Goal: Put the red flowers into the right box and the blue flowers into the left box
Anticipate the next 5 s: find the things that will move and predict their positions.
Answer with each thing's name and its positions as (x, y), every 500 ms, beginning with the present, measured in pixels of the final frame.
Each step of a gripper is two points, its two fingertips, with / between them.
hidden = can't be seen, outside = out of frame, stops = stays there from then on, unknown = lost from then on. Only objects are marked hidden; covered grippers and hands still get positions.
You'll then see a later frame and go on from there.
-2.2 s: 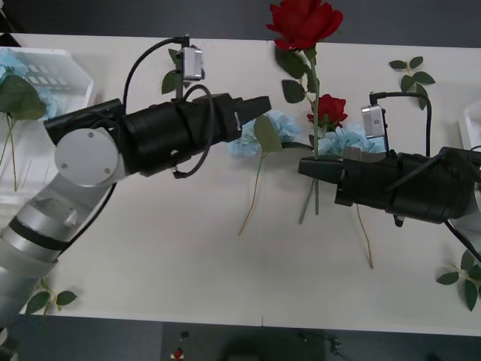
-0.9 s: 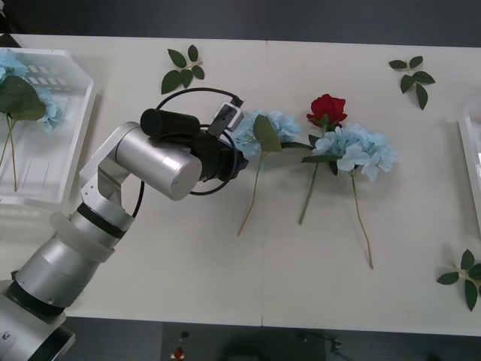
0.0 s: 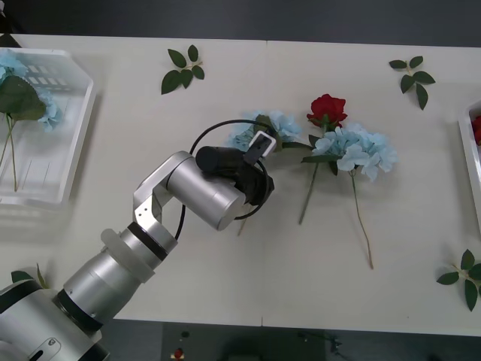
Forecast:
blue hydrangea: (263, 155) (260, 153) (265, 146) (122, 86) (8, 52) (10, 123) (11, 137) hidden (11, 137) (11, 137) hidden
blue hydrangea: (355, 173) (355, 173) (355, 173) (355, 173) (355, 173) (355, 173) (355, 173) (353, 172) (352, 157) (364, 116) (340, 115)
robot's left gripper: (268, 183)/(249, 170) (257, 177)/(254, 175) (247, 162)/(247, 162) (114, 94)/(113, 94) outside outside (104, 116)/(64, 99) (184, 124)/(152, 109) (214, 158)/(188, 136) (229, 167)/(208, 140) (192, 164)/(187, 134)
robot's right gripper: outside (463, 161)/outside (381, 179)/(408, 171) (355, 186)/(383, 174) (344, 197)/(374, 189) (333, 191)/(365, 183) (337, 191)/(367, 186) (353, 189)/(354, 188) (343, 178)/(343, 178) (359, 143)/(359, 143) (320, 156)/(321, 156)

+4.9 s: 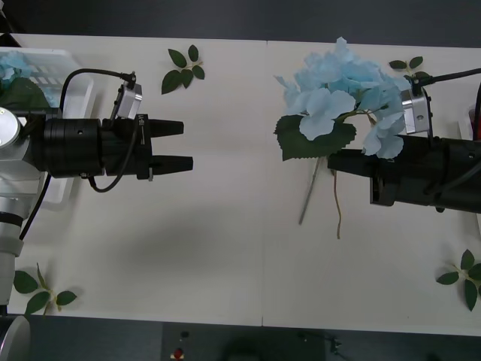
blue hydrangea: (342, 119) (330, 100) (319, 90) (314, 88) (313, 88) (308, 86) (271, 73) (172, 39) (67, 8) (25, 32) (39, 86)
robot's left gripper: (192, 161)/(184, 129) (232, 179)/(232, 152) (281, 199)/(278, 174) (305, 194)/(300, 180) (308, 181)/(308, 180) (310, 179)/(310, 179) (284, 167)/(284, 166) (162, 105)/(162, 105) (27, 64)/(27, 64) outside outside
robot's right gripper: (328, 157)/(328, 156) (310, 143)/(310, 142) (294, 131)/(294, 130) (294, 131)/(294, 130) (294, 131)/(294, 131) (293, 133)/(295, 129) (289, 144)/(298, 121) (291, 145)/(301, 124) (356, 144)/(373, 143) (359, 132)/(390, 146) (332, 126)/(367, 143)

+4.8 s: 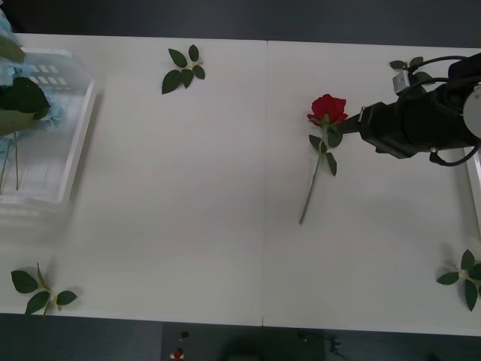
blue hydrangea: (9, 54) (73, 123) stops
red rose: (323, 144) (323, 144) (323, 144) (323, 144) (323, 144) (324, 145) (325, 146) (386, 114) (479, 62) hidden hidden
robot's left gripper: outside outside (94, 131)/(79, 110) (158, 160)/(151, 133) (141, 147)/(142, 124) (149, 140)/(147, 115) (158, 133)/(154, 109) stops
robot's right gripper: (342, 129)/(375, 147) (328, 127)/(363, 142) (315, 131)/(351, 144) (306, 141)/(341, 154) (307, 146)/(343, 158) (309, 152)/(337, 160) (323, 156)/(323, 156) (343, 139)/(343, 140) outside outside outside

